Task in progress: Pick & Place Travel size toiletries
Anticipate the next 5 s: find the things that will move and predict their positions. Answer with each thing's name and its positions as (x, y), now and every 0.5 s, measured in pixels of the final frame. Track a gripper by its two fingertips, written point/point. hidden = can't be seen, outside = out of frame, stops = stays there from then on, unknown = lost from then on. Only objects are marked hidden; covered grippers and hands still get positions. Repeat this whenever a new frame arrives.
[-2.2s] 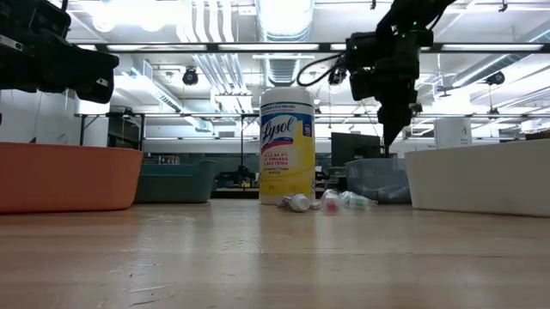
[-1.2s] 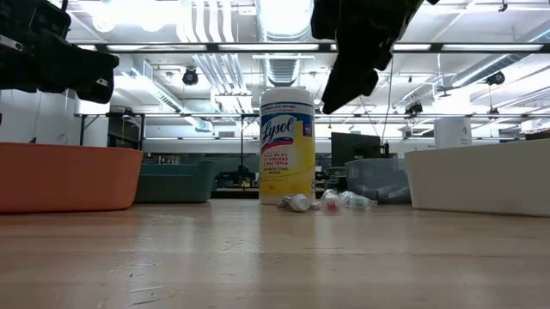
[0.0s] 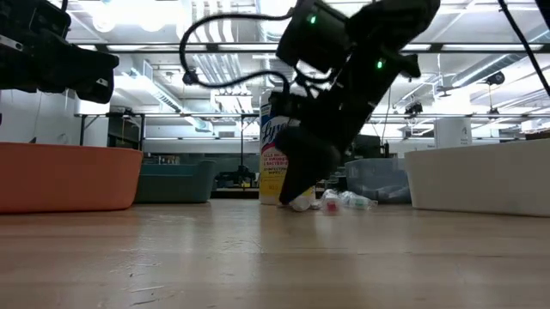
white toothpaste tube: (295, 203) (306, 202) (331, 187) (344, 162) (354, 129) (367, 107) (388, 107) (404, 120) (400, 126) (397, 132) (391, 166)
wrapped red toothbrush: (331, 202) (335, 202) (346, 202) stops
silver nail clipper: (307, 203) (313, 203) (321, 202) stops
robot's right gripper: (284, 202)/(293, 195) (298, 210)/(304, 203) (332, 189)/(334, 187) (343, 157)/(343, 156) (356, 124)/(357, 124) (368, 105)/(369, 105) (388, 104)/(389, 104) (407, 121)/(408, 121) (405, 128)/(405, 127) (393, 136)/(394, 135) (387, 130)/(392, 124)

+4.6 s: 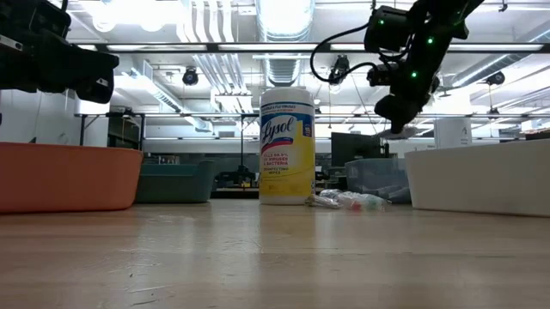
white toothpaste tube: (396, 133) (389, 175) (387, 191) stops
wrapped red toothbrush: (349, 202) (349, 202) (349, 202) (349, 202) (349, 202) (349, 202) (349, 202) (350, 202) (351, 193) (334, 153) (306, 121)
Lysol wipes canister: (287, 146) (287, 146) (287, 146) (287, 146) (287, 146) (287, 146) (287, 146) (283, 146) (265, 146) stops
robot's right gripper: (393, 133)/(395, 131) (387, 131)/(392, 124) (380, 139)/(379, 135) (355, 129)/(353, 129) (350, 140)/(351, 142) (334, 164)/(337, 163) (339, 199)/(342, 195) (342, 205)/(344, 203) (348, 197)/(348, 197) (335, 149)/(335, 149) (304, 118)/(304, 118)

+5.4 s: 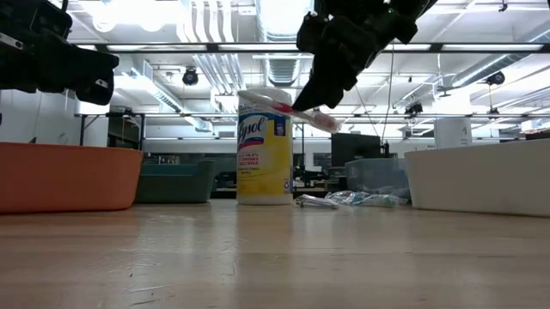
wrapped red toothbrush: (290, 111) (280, 100) (270, 88) (258, 71) (255, 65) (257, 67) (259, 70) (252, 75) (233, 82) (213, 88) (168, 96)
robot's left gripper: (108, 70)/(108, 69) (110, 47)/(110, 47) (124, 52)/(122, 50) (148, 57)/(141, 39) (184, 61)/(183, 42) (223, 58)/(229, 40) (241, 64)/(246, 41) (242, 58)/(244, 51) (241, 68)/(242, 66) (201, 72)/(202, 71) (153, 83)/(155, 83)
robot's right gripper: (293, 111)/(293, 111) (283, 100)/(283, 100) (274, 89)/(274, 89) (264, 74)/(264, 74) (260, 67)/(260, 67) (261, 69)/(261, 69) (263, 73)/(263, 73) (264, 76)/(264, 76) (265, 81)/(265, 83) (275, 95)/(274, 97) (275, 95)/(274, 96)

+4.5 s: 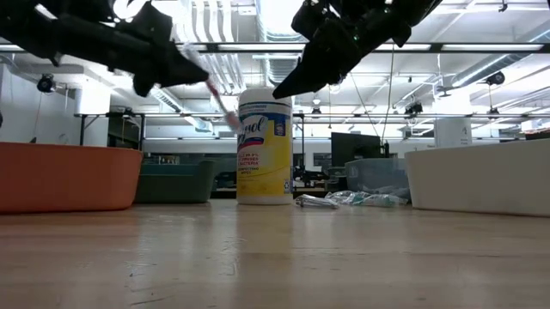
wrapped red toothbrush: (213, 88) (168, 96) (159, 132) (154, 141) (154, 150) (175, 160) (197, 167) stops
robot's left gripper: (201, 72)/(202, 71) (153, 83)/(155, 83) (140, 118)/(142, 117) (144, 121)/(147, 119) (143, 118)/(153, 110) (147, 98)/(158, 90) (154, 76)/(162, 66) (169, 56)/(167, 45) (170, 52)/(164, 38) (169, 53)/(162, 39) (171, 60)/(165, 47)
robot's right gripper: (275, 95)/(274, 97) (275, 95)/(274, 96) (274, 94)/(273, 96) (274, 94)/(273, 95) (274, 94)/(273, 96) (274, 94)/(273, 96) (275, 93)/(274, 94) (328, 88)/(326, 91) (353, 131)/(354, 131) (362, 180)/(366, 178) (363, 189)/(369, 186)

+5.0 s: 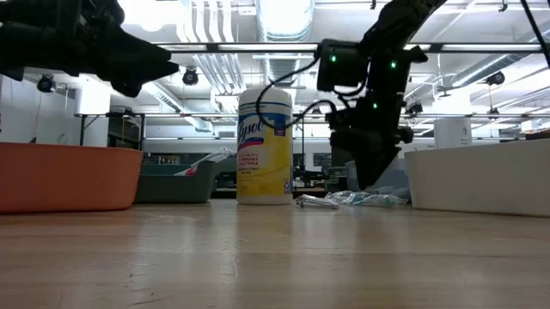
wrapped green toothbrush: (366, 199) (365, 198) (356, 196) (350, 172) (326, 133) (295, 94) (272, 78) (267, 76) (266, 80) (233, 90) (182, 99)
robot's left gripper: (171, 60)/(165, 47) (172, 62)/(166, 50) (172, 63)/(166, 50) (172, 63)/(166, 50) (174, 59)/(168, 47) (189, 57)/(186, 44) (209, 55)/(208, 41) (257, 44)/(261, 30) (248, 47)/(249, 44) (223, 54)/(224, 52) (164, 75)/(165, 73)
robot's right gripper: (363, 189)/(369, 186) (375, 207)/(381, 203) (372, 206)/(373, 206) (362, 182)/(362, 182) (340, 145)/(341, 145) (308, 106)/(308, 106) (278, 93)/(278, 93) (276, 96)/(276, 97) (275, 98)/(275, 98) stops

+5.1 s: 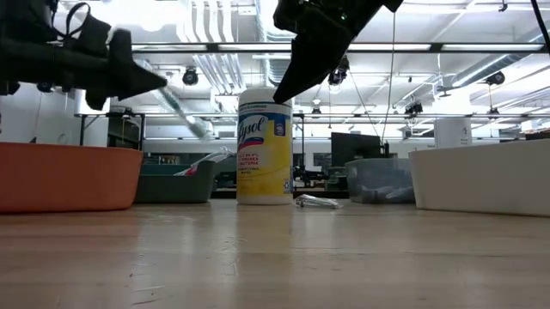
wrapped green toothbrush: (172, 100) (163, 128) (161, 145) (158, 155) (158, 160) hidden hidden hidden hidden hidden hidden
robot's left gripper: (157, 81)/(158, 80) (148, 105)/(150, 105) (156, 128)/(158, 127) (152, 137)/(158, 133) (159, 128)/(167, 120) (163, 113)/(169, 102) (170, 89)/(169, 76) (175, 75)/(172, 62) (179, 86)/(177, 74) (186, 78)/(180, 65) (234, 91)/(230, 82)
robot's right gripper: (276, 100)/(277, 102) (276, 100)/(277, 102) (276, 100)/(276, 102) (276, 100)/(276, 101) (279, 103)/(278, 103) (287, 108)/(284, 108) (347, 93)/(344, 94) (391, 79)/(386, 82) (374, 75)/(370, 78) (347, 73)/(344, 77) (371, 88)/(368, 92)

